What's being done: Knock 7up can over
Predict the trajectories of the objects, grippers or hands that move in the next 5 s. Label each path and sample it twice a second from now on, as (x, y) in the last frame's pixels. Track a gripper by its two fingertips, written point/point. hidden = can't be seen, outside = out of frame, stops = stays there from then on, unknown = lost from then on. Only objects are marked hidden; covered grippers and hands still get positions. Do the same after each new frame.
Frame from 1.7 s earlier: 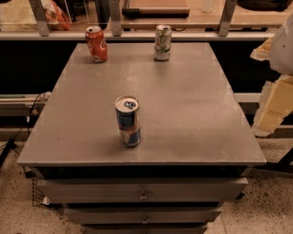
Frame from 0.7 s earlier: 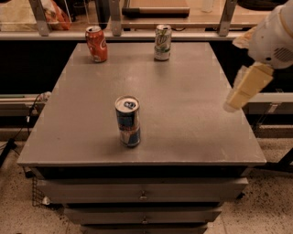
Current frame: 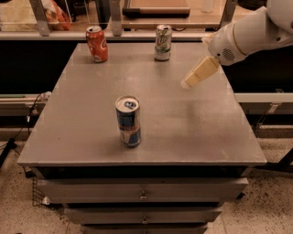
silver and green 7up can: (163, 42) (163, 42) (163, 42) (163, 42) (163, 42) (163, 42) (163, 42) (162, 43) (162, 44) (157, 45) (156, 45)
robot gripper with yellow fingers: (184, 85)/(203, 40) (177, 82)/(198, 40) (171, 79)/(192, 39) (157, 64)/(183, 34) (153, 57)/(177, 34) (151, 53)/(172, 33) (150, 52)/(169, 32) (150, 52)/(168, 30) (154, 56)/(172, 30) (150, 64)/(164, 36) (151, 63)/(167, 35)

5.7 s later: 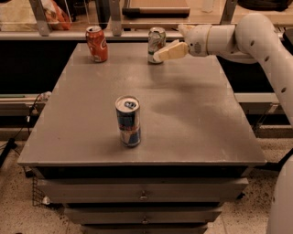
silver and green 7up can: (156, 45) (156, 45) (156, 45) (157, 45) (161, 44) (168, 43) (185, 45) (198, 52) (192, 62) (182, 67) (171, 75)
robot gripper with yellow fingers: (156, 57)/(179, 27) (150, 52)/(174, 25) (145, 50)/(165, 28) (144, 49)/(158, 31) (149, 46)/(160, 32) (157, 43)/(167, 32) (173, 48)/(180, 35) (185, 60)/(189, 43) (183, 73)/(181, 53) (176, 79)/(171, 56) (172, 85)/(161, 55)

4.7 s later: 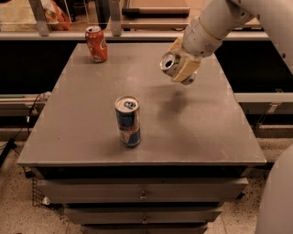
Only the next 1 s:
silver and green 7up can: (178, 69) (165, 78) (146, 84)
robot gripper with yellow fingers: (173, 81)/(168, 57) (176, 87)/(160, 52) (186, 91)/(157, 43)

